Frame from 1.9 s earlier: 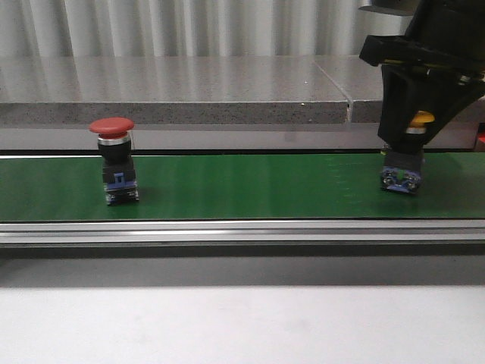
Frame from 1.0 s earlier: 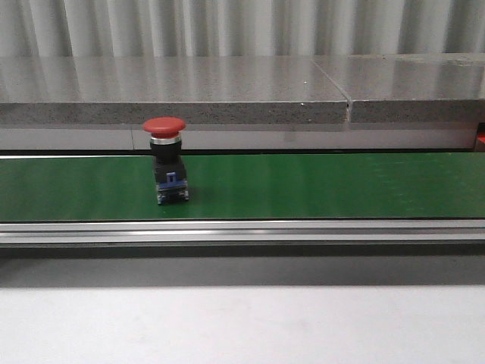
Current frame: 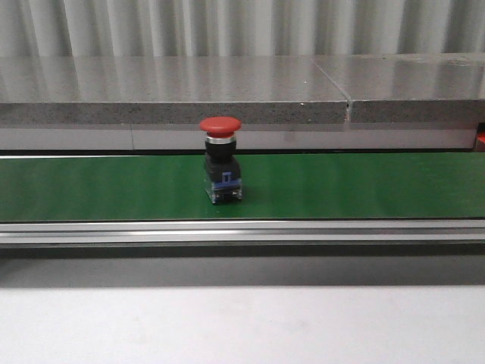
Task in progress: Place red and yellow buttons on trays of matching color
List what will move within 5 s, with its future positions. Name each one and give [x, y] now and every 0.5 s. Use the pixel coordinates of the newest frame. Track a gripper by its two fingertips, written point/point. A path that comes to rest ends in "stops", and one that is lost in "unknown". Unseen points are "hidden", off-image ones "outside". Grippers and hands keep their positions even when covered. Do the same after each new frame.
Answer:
red push button: [222, 159] [251, 159] [281, 158] [311, 158] [341, 158] [370, 158] [399, 152] [432, 128] [464, 104] hidden hidden
black robot gripper: outside outside outside outside outside outside [459, 71]/[483, 68] [463, 79]/[483, 75] [468, 86]/[483, 83] outside outside

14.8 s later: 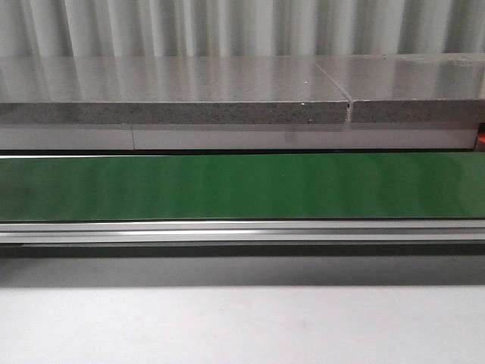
yellow push button: hidden hidden hidden [4, 159] [24, 159] [48, 158] [77, 158] [102, 157] [129, 157] [157, 157] [186, 157]

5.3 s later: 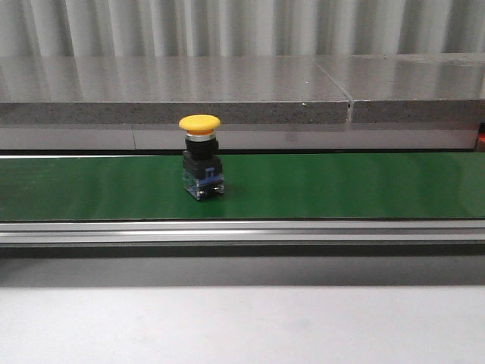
yellow push button: [202, 156] [230, 156] [258, 156] [285, 155] [314, 155] [343, 155] [371, 155] [396, 153] [403, 122] hidden hidden
red push button: hidden hidden hidden [8, 157] [32, 156] [60, 156] [87, 155] [114, 155] [141, 155] [169, 154] [197, 154]
black robot gripper: outside outside outside outside outside [423, 66]/[483, 64] [397, 101]/[454, 97] [383, 127]/[419, 123] [387, 96]/[419, 93] outside outside

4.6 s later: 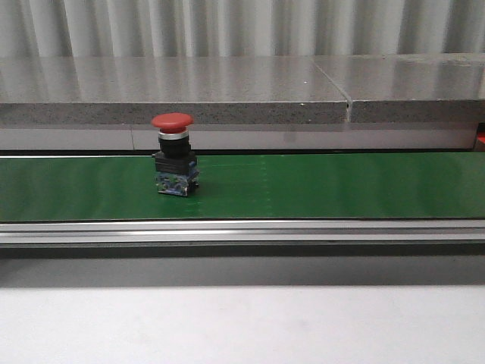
red push button: [175, 154] [203, 154] [231, 154] [259, 154] [288, 153] [316, 153] [344, 152] [374, 152] [405, 152] [436, 151] [459, 151]

